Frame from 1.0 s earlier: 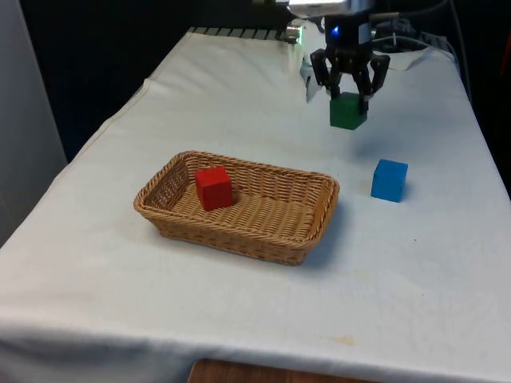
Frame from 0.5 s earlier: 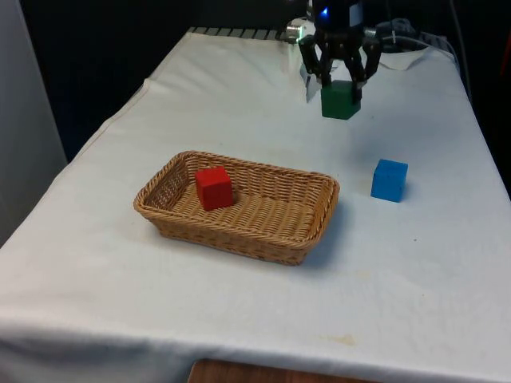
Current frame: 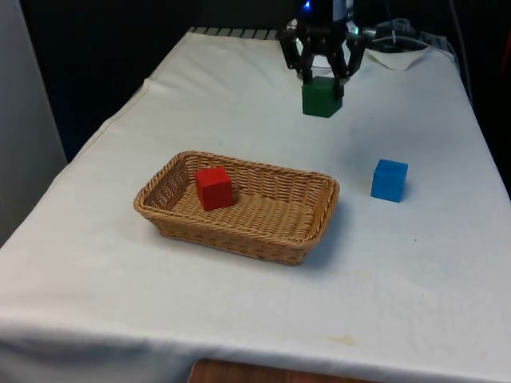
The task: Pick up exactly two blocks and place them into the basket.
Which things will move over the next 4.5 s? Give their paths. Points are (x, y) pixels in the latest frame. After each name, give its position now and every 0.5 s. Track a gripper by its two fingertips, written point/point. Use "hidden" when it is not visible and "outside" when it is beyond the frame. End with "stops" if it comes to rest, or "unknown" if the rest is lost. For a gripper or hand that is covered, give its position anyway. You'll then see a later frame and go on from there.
green block: (322, 97) (303, 103) (292, 117) (290, 153) (277, 184) (264, 204) stops
robot gripper: (308, 87)/(339, 99) (290, 91)/(320, 106) (279, 104)/(310, 121) (277, 139)/(307, 157) (266, 170)/(295, 190) (251, 188)/(283, 207) (242, 186)/(286, 205) (244, 174)/(291, 196) (260, 152)/(310, 172) (277, 130)/(329, 148)

